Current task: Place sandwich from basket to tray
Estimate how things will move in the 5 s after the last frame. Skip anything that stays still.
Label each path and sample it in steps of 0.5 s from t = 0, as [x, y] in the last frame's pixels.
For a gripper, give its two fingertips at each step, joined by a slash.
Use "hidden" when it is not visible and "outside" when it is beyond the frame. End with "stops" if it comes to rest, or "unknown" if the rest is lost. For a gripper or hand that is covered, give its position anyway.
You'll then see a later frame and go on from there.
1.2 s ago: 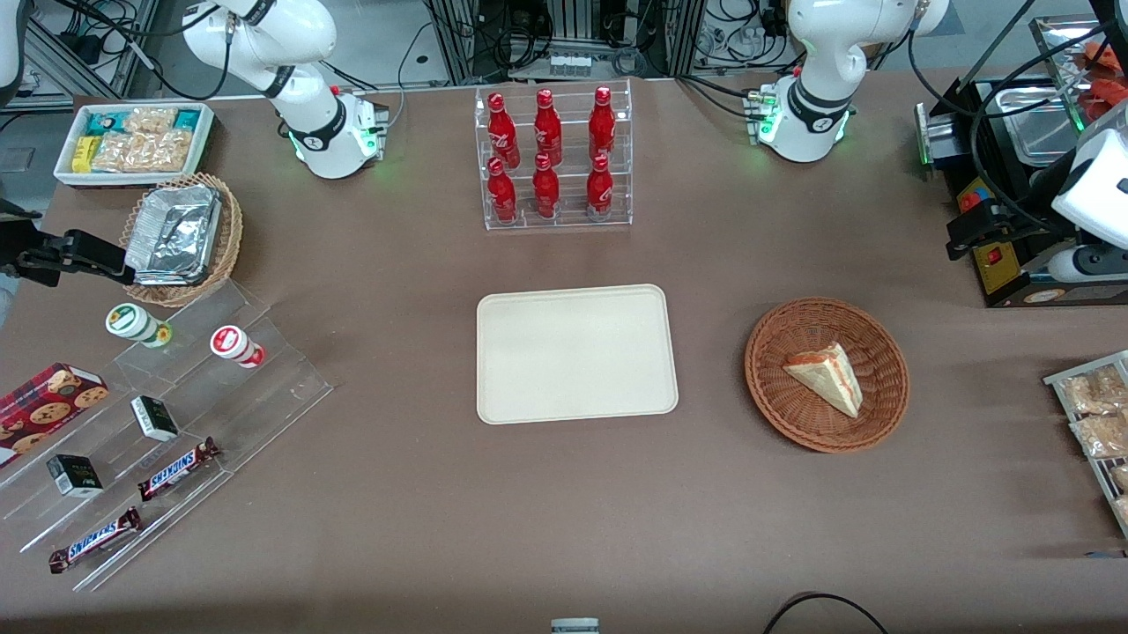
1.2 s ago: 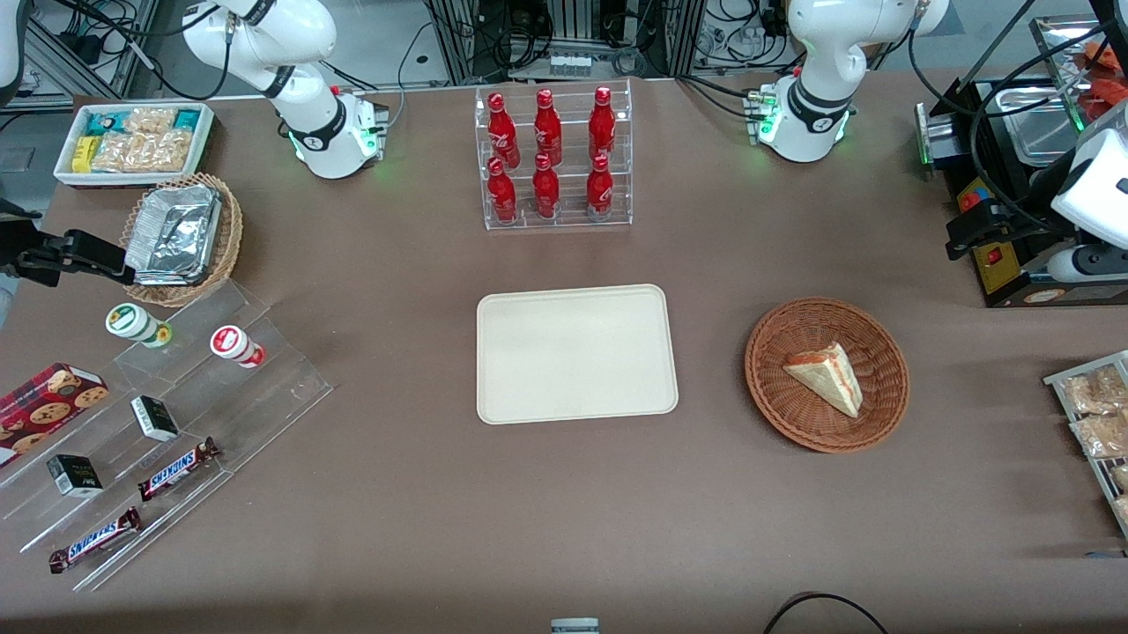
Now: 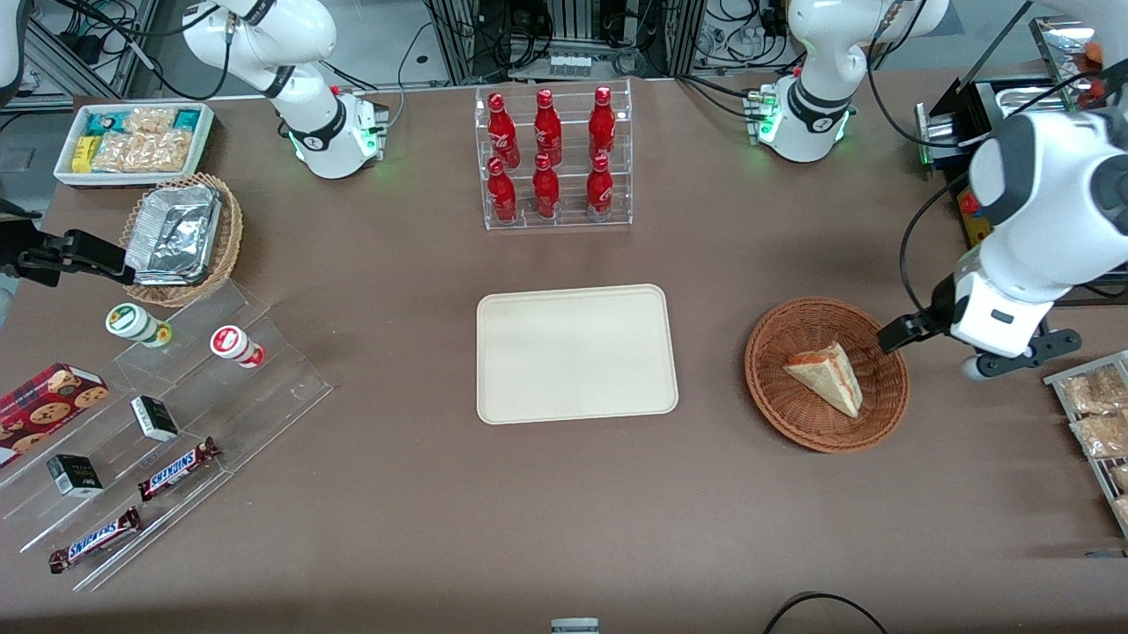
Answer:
triangular sandwich: [827, 377] [827, 377] [827, 377] [827, 377] [827, 377] [830, 376] [825, 366] [759, 342] [645, 345] [592, 348] [572, 348]
gripper: [885, 349]/[938, 330] [847, 367]/[883, 338] [828, 363]/[860, 332] [820, 372]/[849, 340] [817, 377]/[844, 346] [822, 371]/[832, 360] [838, 351]/[844, 345] [751, 323]/[759, 318] [632, 319]/[640, 315] [578, 331]/[586, 329] [564, 331]/[571, 330]

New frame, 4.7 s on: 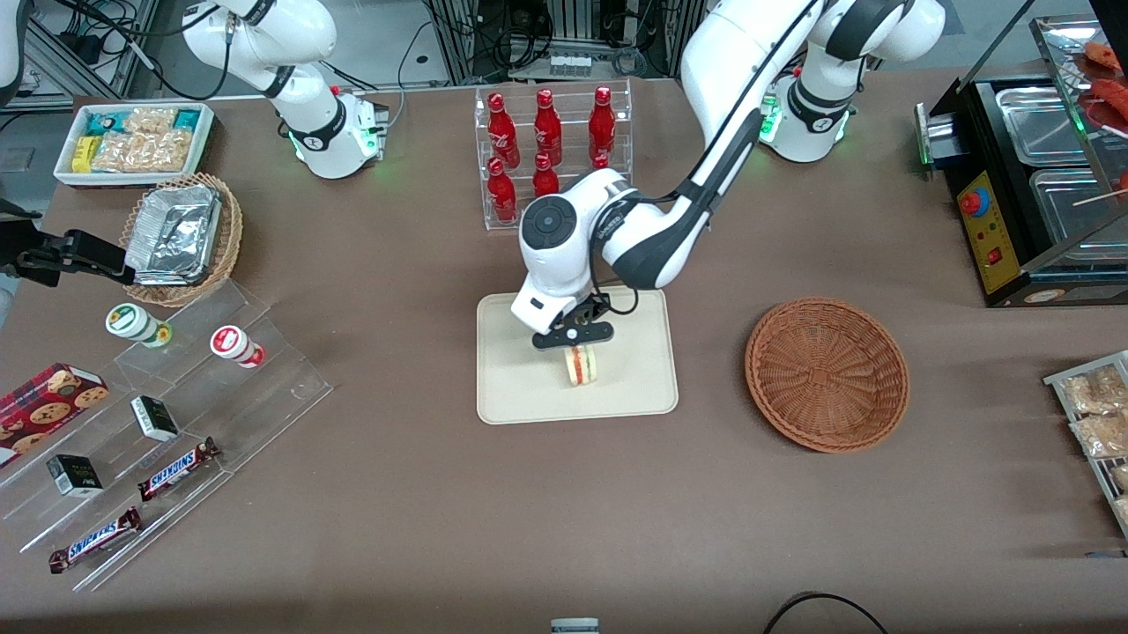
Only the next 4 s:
gripper: [572, 327]/[580, 326] [563, 328]/[570, 328] [552, 330]/[579, 329] [567, 332]/[620, 323] [693, 332]/[754, 313] [817, 299]/[883, 287] [913, 251]/[986, 245] [955, 248]/[1030, 242] [986, 262]/[1064, 255]

